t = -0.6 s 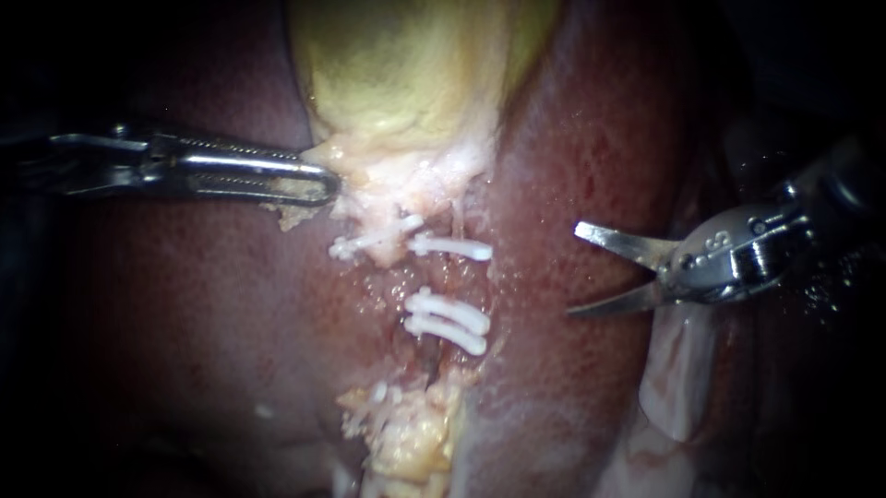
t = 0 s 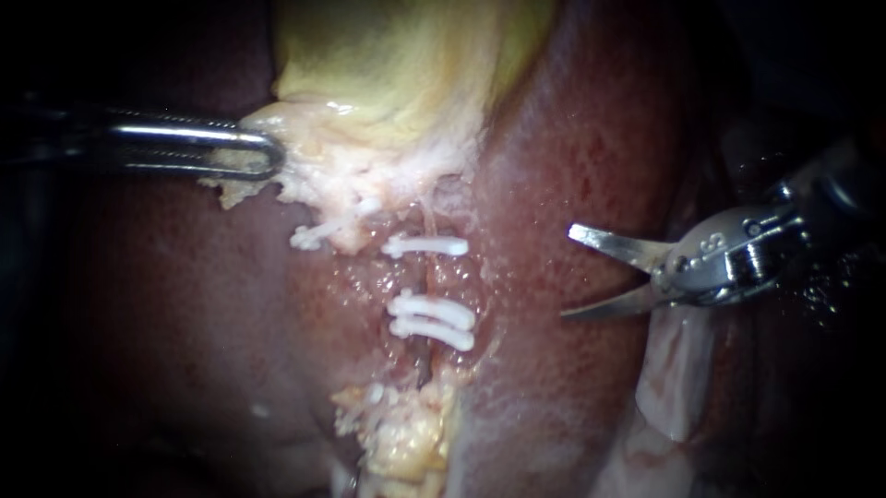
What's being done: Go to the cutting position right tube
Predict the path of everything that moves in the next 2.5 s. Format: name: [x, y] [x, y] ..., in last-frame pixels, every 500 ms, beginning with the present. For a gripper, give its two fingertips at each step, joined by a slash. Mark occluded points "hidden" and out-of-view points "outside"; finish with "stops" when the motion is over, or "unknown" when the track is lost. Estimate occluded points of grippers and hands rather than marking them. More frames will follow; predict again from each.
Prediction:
right gripper: [570, 230]/[559, 314] [516, 223]/[497, 300] [453, 263]/[447, 325] [425, 268]/[410, 324] [371, 268]/[385, 331] [341, 279]/[350, 338]

